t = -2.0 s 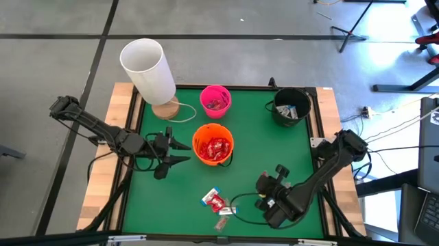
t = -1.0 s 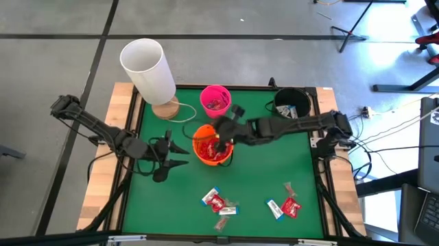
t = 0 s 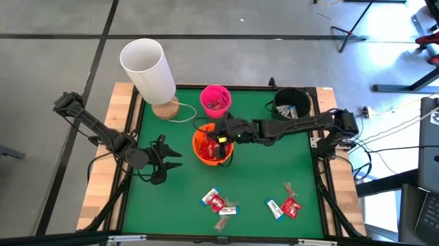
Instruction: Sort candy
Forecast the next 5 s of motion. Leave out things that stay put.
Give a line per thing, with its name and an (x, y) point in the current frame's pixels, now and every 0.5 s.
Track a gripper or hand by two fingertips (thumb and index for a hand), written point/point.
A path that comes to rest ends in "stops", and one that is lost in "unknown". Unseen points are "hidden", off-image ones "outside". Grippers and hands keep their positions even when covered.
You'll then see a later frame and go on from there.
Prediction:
white and blue candy bar: (275, 209) (275, 209) (275, 209) (275, 209) (275, 209) (275, 209) (275, 209) (275, 208) hidden hidden (264, 193)
white and blue candy bar: (276, 210) (276, 210) (276, 210) (276, 210) (276, 210) hidden hidden hidden hidden hidden (270, 203)
passer-by's hand: outside outside outside outside outside outside outside (29, 56)/(36, 55) (30, 120)/(36, 116) (32, 183)/(36, 177) outside
robot's right gripper: (206, 134)/(206, 134) (207, 138)/(209, 131) (217, 133)/(220, 124) (256, 179)/(256, 172) (283, 203)/(284, 196) (274, 212)/(278, 199) (270, 209)/(275, 198) (269, 206)/(274, 197) (273, 200)/(274, 198) (269, 191)/(270, 188) (267, 169)/(267, 167)

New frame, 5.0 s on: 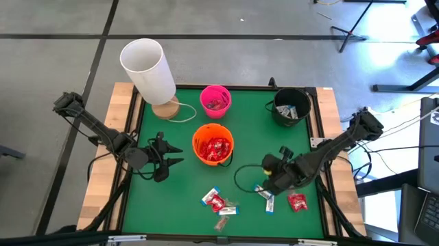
white and blue candy bar: (264, 193) (263, 193) (262, 195) (261, 198) (260, 198) (259, 196) (258, 189) (258, 157) (266, 124) (290, 96) (289, 108)
white and blue candy bar: (270, 203) (270, 203) (277, 212) stops
robot's right gripper: (267, 169)/(267, 167) (260, 192)/(264, 182) (258, 197)/(262, 186) (257, 202)/(261, 191) (260, 201)/(263, 191) (261, 197)/(261, 193) (259, 190)/(260, 185) (256, 160)/(259, 156) (263, 126)/(265, 123) (289, 101)/(294, 99) (277, 110)/(285, 106)

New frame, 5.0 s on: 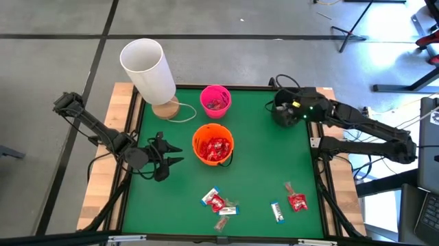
clear-wrapped candy: (231, 204) (231, 204) (231, 203) (232, 202) (232, 201) (229, 186) (224, 131) (220, 95) (216, 104) stops
robot's right gripper: (277, 110)/(285, 106) (261, 147)/(262, 140) (237, 196)/(237, 186) (236, 207)/(235, 197) (236, 201)/(236, 200) (235, 187)/(235, 186) (226, 130)/(226, 130) (226, 89)/(227, 88) (226, 101)/(228, 96) (257, 182)/(255, 173) (249, 208)/(248, 200)

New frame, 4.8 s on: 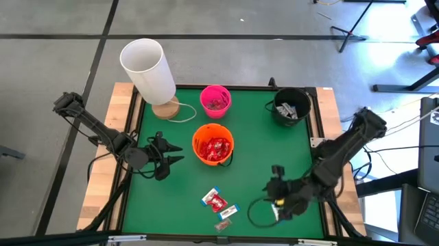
clear-wrapped reddish candy: (223, 225) (223, 225) (224, 223) (225, 222) (226, 221) (223, 173) (220, 126) (217, 93) (215, 105) stops
robot's right gripper: (263, 198)/(262, 190) (234, 217)/(231, 209) (229, 226)/(225, 218) (228, 222)/(226, 217) (229, 217)/(229, 217) (226, 188)/(226, 188) (218, 113)/(218, 113) (220, 93)/(221, 91) (229, 104)/(231, 97) (275, 181)/(275, 174) (278, 199)/(278, 192)

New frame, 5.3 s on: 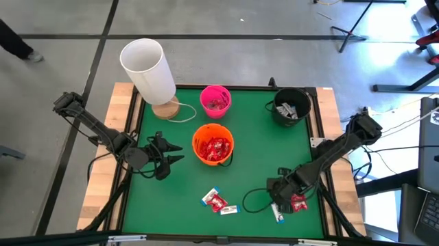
white and blue candy bar: (277, 212) (276, 211) (275, 210) (273, 196) (269, 174) (266, 161) hidden hidden (288, 111) stops
robot's right gripper: (278, 200)/(278, 193) (273, 203)/(273, 197) (273, 204)/(273, 199) (275, 199)/(275, 199) (270, 178)/(270, 178) (276, 123)/(276, 123) (300, 96)/(300, 96) (290, 113)/(295, 108) (286, 169)/(289, 162) (288, 192)/(291, 187) (291, 194)/(292, 192)

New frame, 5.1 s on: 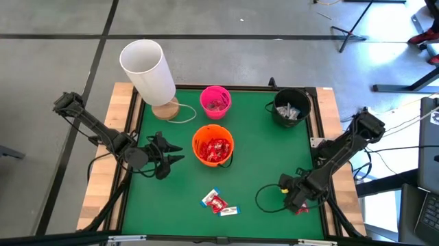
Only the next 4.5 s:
red candy packet: (298, 205) (298, 205) (298, 205) (298, 205) (298, 205) (298, 205) hidden hidden hidden (284, 194)
clear-wrapped reddish candy: hidden hidden (232, 111) (219, 97) (216, 105) stops
robot's right gripper: (290, 194)/(290, 193) (259, 168)/(259, 167) (229, 105)/(230, 105) (221, 97)/(222, 95) (218, 109)/(221, 102) (257, 184)/(257, 175) (291, 207)/(294, 199) (299, 208)/(302, 201) (298, 209)/(301, 204) (288, 198)/(288, 198)

